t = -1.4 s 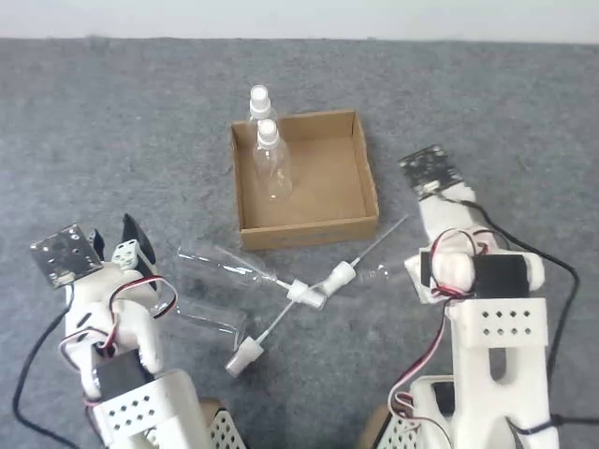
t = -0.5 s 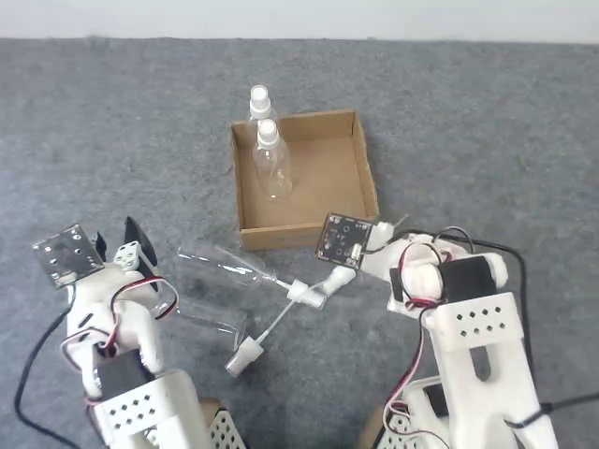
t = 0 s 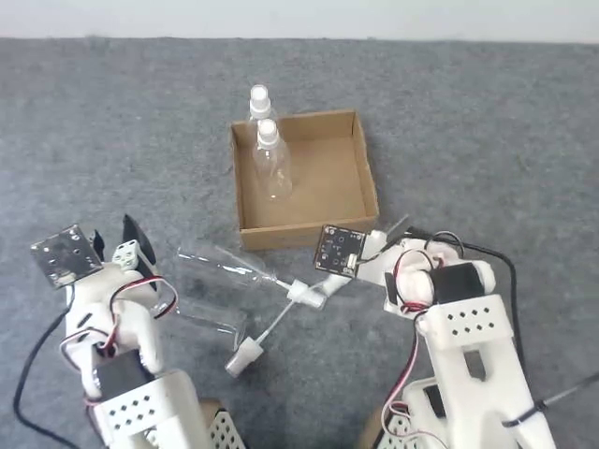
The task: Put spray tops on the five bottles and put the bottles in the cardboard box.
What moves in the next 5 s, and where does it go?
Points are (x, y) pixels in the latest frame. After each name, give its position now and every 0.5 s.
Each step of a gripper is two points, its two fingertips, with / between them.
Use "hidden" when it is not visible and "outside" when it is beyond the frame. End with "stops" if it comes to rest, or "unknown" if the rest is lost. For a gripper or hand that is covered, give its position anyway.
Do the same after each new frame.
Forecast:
right gripper: (402, 283)/(414, 231) (400, 287)/(412, 236) (398, 291)/(409, 242) (395, 293)/(410, 246) (391, 294)/(415, 250) (392, 294)/(414, 250) (394, 294)/(412, 251) (396, 294)/(409, 252) (397, 293)/(407, 254) (396, 292)/(404, 257) (380, 285)/(397, 254)

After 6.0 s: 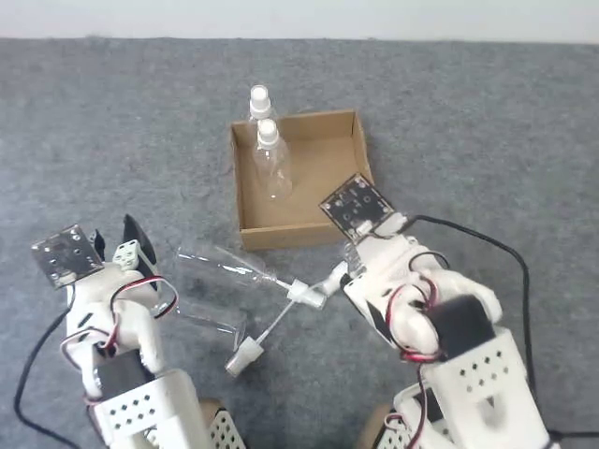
clear plastic bottle: (367, 264) (394, 255) (421, 247) (447, 239) (454, 239) (461, 240) (465, 241) stops
white spray top with tube: (293, 287) (293, 287) (293, 287) (293, 287) (293, 287) (293, 287) (295, 290) (298, 295) (306, 293) (312, 289) (312, 289)
left gripper: (95, 229)/(126, 214) (125, 231)/(153, 223) (154, 232)/(179, 231) (183, 234)/(206, 239) (214, 251)/(227, 265) (245, 267)/(249, 291) (268, 275)/(267, 302) (285, 278)/(282, 304) (300, 279)/(296, 304) (310, 278)/(305, 302) (312, 275)/(307, 300)
right gripper: (347, 272)/(383, 247) (372, 256)/(411, 239) (397, 239)/(439, 231) (422, 223)/(467, 223) (430, 222)/(475, 224) (437, 221)/(483, 225) (440, 221)/(486, 225) stops

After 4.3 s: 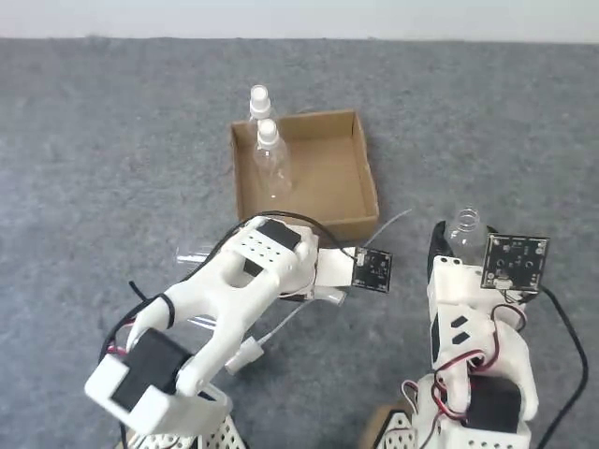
clear plastic bottle: (466, 241) (466, 241) (466, 241) (466, 241) (466, 241) (465, 240) (465, 239) (464, 239) (449, 237) (415, 242) (396, 247)
white spray top with tube: (312, 289) (312, 289) (311, 291) (312, 291) (315, 288) hidden hidden (325, 225) (276, 208) (239, 195) (212, 190)
clear plastic bottle: (224, 265) (224, 265) (223, 266) (222, 265) (221, 265) hidden hidden hidden (225, 289) stops
left gripper: (309, 279)/(304, 303) (311, 276)/(307, 301) (315, 279)/(310, 304) (320, 283)/(314, 308) (323, 280)/(319, 300) (323, 260)/(327, 278) (323, 240)/(336, 256) (322, 212)/(342, 227) (270, 195)/(301, 206) (229, 184)/(263, 188) (199, 180)/(238, 178)
right gripper: (442, 221)/(488, 225) (442, 221)/(488, 225) (442, 221)/(488, 225) (442, 221)/(488, 225) (442, 221)/(488, 225) (441, 220)/(487, 225) (441, 219)/(485, 224) (441, 219)/(485, 224) (424, 221)/(469, 222) (388, 229)/(431, 224) (370, 236)/(411, 227)

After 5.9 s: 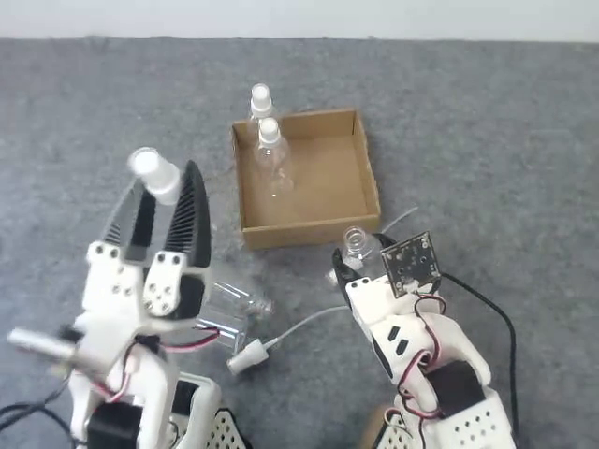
clear plastic bottle: (363, 254) (356, 254) (340, 259) (322, 265) (307, 265) (299, 265) stops
white spray top with tube: (163, 182) (145, 192) (158, 192) (163, 197) (174, 208) (191, 219) (218, 232) (228, 236) (242, 235) (230, 235) (221, 222)
left gripper: (143, 171)/(192, 160) (123, 181)/(175, 167) (136, 181)/(189, 168) (141, 186)/(195, 174) (154, 197)/(207, 187) (173, 206)/(226, 202) (202, 215)/(254, 219) (213, 218)/(264, 224) (227, 216)/(275, 223) (216, 216)/(266, 223) (204, 204)/(256, 207)
right gripper: (337, 248)/(374, 234) (330, 248)/(365, 230) (313, 254)/(347, 233) (292, 263)/(324, 237) (272, 262)/(303, 233) (260, 262)/(290, 230) stops

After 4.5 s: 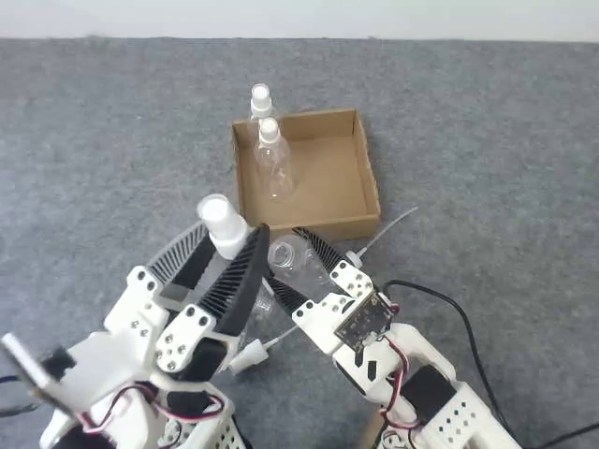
clear plastic bottle: (301, 263) (301, 263) (301, 263) (301, 263) (301, 263) (298, 264) (297, 265) (299, 263) (309, 256) (319, 247) (322, 242)
white spray top with tube: (230, 235) (221, 222) (233, 219) (235, 218) (233, 212) (226, 203) (236, 207) (251, 213) (262, 213) (273, 214) (281, 221)
left gripper: (216, 216)/(266, 223) (204, 204)/(256, 207) (216, 201)/(266, 205) (218, 200)/(267, 203) (215, 194)/(265, 196) (207, 187)/(258, 186) (217, 189)/(267, 190) (234, 194)/(281, 199) (246, 197)/(291, 202) (257, 198)/(299, 205) (270, 204)/(307, 211)
right gripper: (263, 260)/(293, 227) (261, 261)/(293, 227) (263, 260)/(293, 227) (263, 260)/(293, 227) (262, 260)/(293, 227) (260, 262)/(291, 230) (259, 263)/(289, 231) (262, 261)/(292, 229) (273, 254)/(302, 222) (285, 246)/(313, 214) (290, 242)/(318, 210)

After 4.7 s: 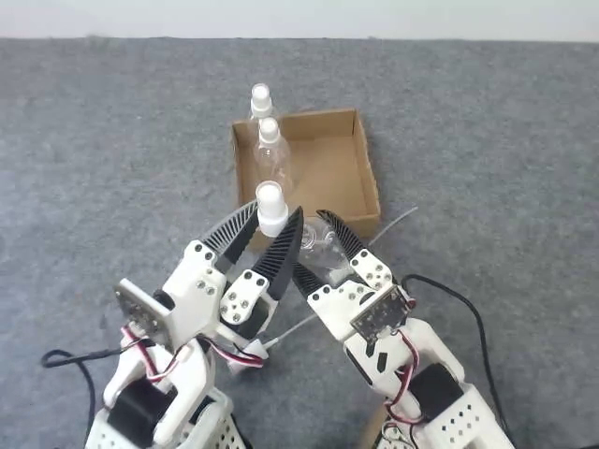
white spray top with tube: (277, 215) (284, 225) (291, 236) (299, 246) (302, 253) (302, 247) (305, 236) (316, 250) (320, 253) (324, 256) (327, 258)
left gripper: (261, 199)/(301, 206) (276, 206)/(311, 215) (292, 214)/(320, 224) (307, 221)/(329, 234) (307, 226)/(333, 244) (288, 230)/(321, 252) (275, 229)/(304, 245) (293, 238)/(308, 248) (296, 234)/(311, 243) (299, 230)/(313, 239) (301, 226)/(314, 235)
right gripper: (288, 243)/(316, 210) (291, 242)/(319, 209) (294, 240)/(322, 208) (297, 239)/(325, 207) (299, 237)/(328, 205) (302, 236)/(332, 204) (297, 240)/(328, 208) (291, 246)/(320, 214) stops

